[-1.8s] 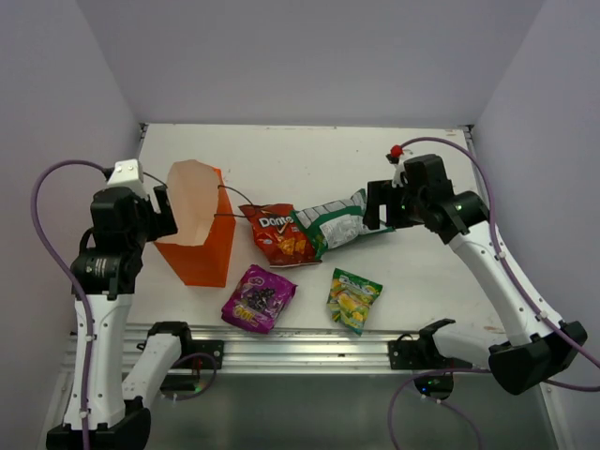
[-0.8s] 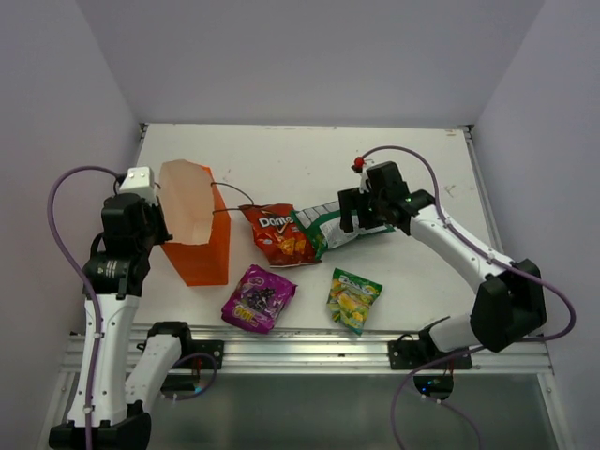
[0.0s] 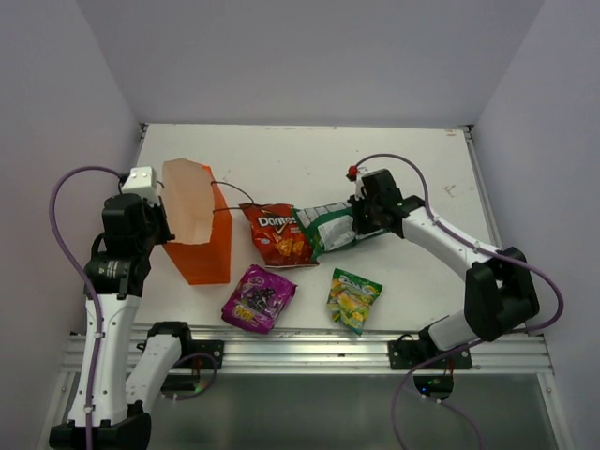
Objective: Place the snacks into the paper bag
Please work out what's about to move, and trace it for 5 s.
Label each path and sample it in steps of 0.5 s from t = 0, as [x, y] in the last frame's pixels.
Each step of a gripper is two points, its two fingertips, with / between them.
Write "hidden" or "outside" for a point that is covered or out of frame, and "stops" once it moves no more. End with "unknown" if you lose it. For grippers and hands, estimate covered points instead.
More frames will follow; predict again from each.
orange paper bag: [195, 222] [204, 222] [210, 221] [212, 221] [214, 219] [221, 219] stops
green and white chip bag: [337, 225] [351, 243] [360, 256] [361, 259] [360, 262] [289, 178] [208, 155] [197, 190] [201, 201] [214, 203] [225, 205]
robot's left gripper: [165, 219]/[165, 219] [174, 218]/[174, 218] [185, 217]/[185, 217] [187, 217]/[187, 217] [187, 215]/[187, 215] [195, 216]/[195, 216] [198, 215]/[198, 215] [187, 217]/[187, 217] [192, 219]/[192, 219] stops
robot's right gripper: [354, 227]/[354, 227] [355, 195]/[355, 195] [334, 178]/[341, 176] [347, 250]/[378, 240] [358, 262]/[365, 260] [312, 164]/[318, 162] [208, 170]/[211, 169] [210, 205]/[214, 204] [202, 229]/[223, 223] [224, 188]/[253, 170] [293, 275]/[321, 263]

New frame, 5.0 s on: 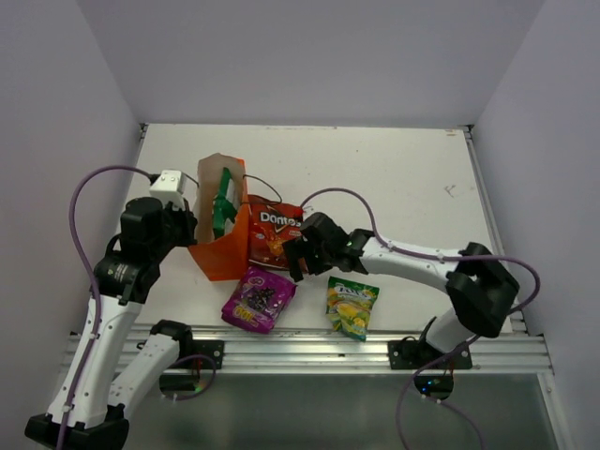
green and white chip bag: [225, 205] [224, 206] [224, 208] [224, 209] [226, 212] [226, 215] [222, 217] [217, 219] hidden hidden [221, 217]
red Doritos bag: [277, 234] [275, 234] [273, 236] [277, 239] [282, 240] [302, 234] [275, 201] [207, 158] [189, 186] [198, 206] [203, 206]
robot's left gripper: [196, 219]/[196, 219] [194, 222]/[194, 222] [192, 221]/[192, 221] [193, 221]/[193, 221] [192, 220]/[192, 220] [191, 221]/[191, 221] [184, 221]/[184, 221] [179, 219]/[179, 219] [178, 220]/[178, 220] [179, 220]/[179, 220] [182, 218]/[182, 218]
robot's right gripper: [291, 273]/[319, 261] [272, 252]/[299, 242] [287, 255]/[289, 255] [283, 252]/[310, 239] [274, 245]/[300, 231] [307, 244]/[308, 243] [311, 148]/[313, 147] [212, 162]/[213, 162] [183, 181]/[185, 180] [201, 214]/[211, 208] [234, 191]/[261, 171]

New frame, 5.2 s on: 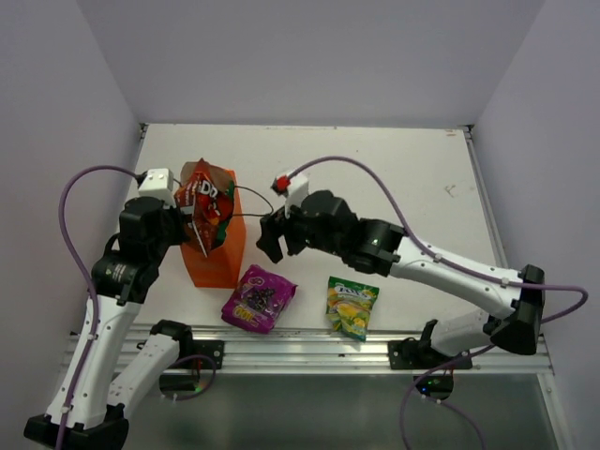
orange paper bag: [212, 225] [213, 225] [213, 226] [214, 225] [214, 225] [214, 226] [217, 228] [219, 229] [227, 229] stops
green and white chip bag: [221, 217] [225, 217] [225, 217] [225, 217] hidden hidden hidden hidden hidden [248, 217] [248, 217]
red Doritos bag: [205, 205] [208, 205] [207, 205] [206, 205] [206, 205] [208, 213] [208, 222] [208, 225] [210, 219] stops
purple candy bag: [259, 299] [259, 299] [260, 299] [300, 253] [257, 174] [230, 188] hidden [228, 202] [234, 202] stops
robot's left gripper: [182, 218]/[182, 218] [183, 219]/[183, 219] [182, 221]/[182, 221] [184, 218]/[184, 218] [186, 218]/[186, 218] [186, 218]/[186, 218] [184, 218]/[184, 218] [184, 217]/[184, 217] [189, 211]/[189, 211] stops
robot's right gripper: [258, 244]/[281, 225] [269, 288]/[290, 273] [277, 287]/[277, 286] [307, 249]/[308, 249] [266, 145]/[266, 145] [223, 172]/[223, 171] [194, 213]/[194, 213] [198, 227]/[201, 225] [254, 194]/[295, 167] [330, 281]/[361, 264] [332, 313]/[358, 299]

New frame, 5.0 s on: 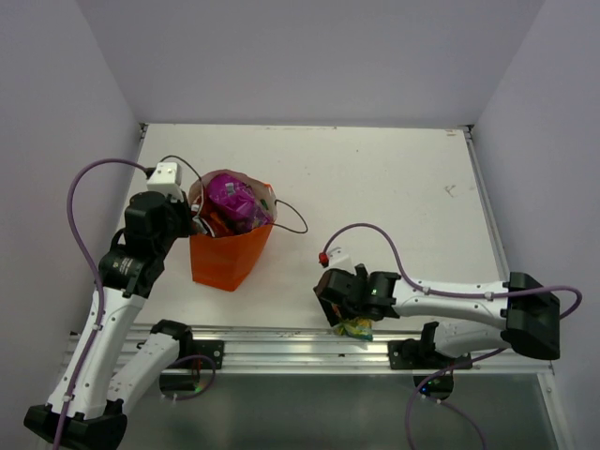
purple candy bag: [237, 202] [234, 202] [230, 202] hidden hidden hidden hidden [220, 205] stops
green and yellow candy bag: [352, 308] [357, 297] [300, 222] [223, 205] [203, 206] [201, 211] [204, 214] [239, 203] [242, 200] [233, 203] [233, 203]
robot's left gripper: [192, 210]/[192, 210] [188, 211]/[188, 211] [185, 213]/[185, 213] [183, 216]/[183, 216] [182, 219]/[182, 219] [180, 221]/[180, 221] [181, 220]/[181, 220] [184, 218]/[184, 218] stops
robot's right gripper: [331, 313]/[358, 298] [353, 301]/[354, 301] [319, 205]/[320, 204] [216, 196]/[217, 195] [205, 196]/[206, 195] [207, 213]/[208, 212] [204, 221]/[217, 209] [253, 204]/[279, 186] [253, 203]/[279, 188] [209, 216]/[235, 194] [276, 184]/[300, 174]

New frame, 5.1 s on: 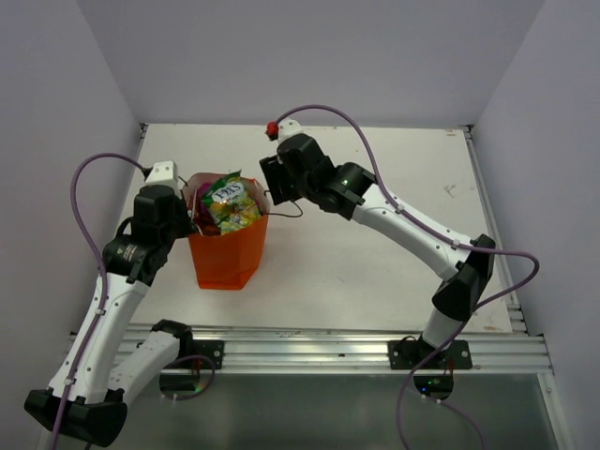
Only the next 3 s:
orange paper bag: [227, 231] [227, 231] [232, 230] [263, 228] [302, 234] [310, 236] [310, 236]
red Doritos bag: [208, 220] [208, 220] [215, 221] [241, 219] [280, 224] [291, 227] [290, 227]
purple candy bag: [220, 207] [220, 207] [227, 206] [256, 204] [291, 209] [304, 212] [305, 214]
green and yellow candy bag: [232, 203] [232, 203] [240, 203] [265, 202] [298, 206] [318, 215] [320, 218]
robot's left gripper: [186, 216]/[186, 216] [186, 217]/[186, 217] [199, 215]/[199, 215] [226, 213]/[226, 213] [265, 222]/[265, 222] [278, 226]/[279, 226] [225, 167]/[254, 170]
robot's right gripper: [272, 188]/[294, 178] [265, 207]/[282, 199] [266, 207]/[266, 207] [297, 196]/[298, 195] [334, 198]/[335, 198] [336, 208]/[344, 205] [346, 169]/[379, 163]

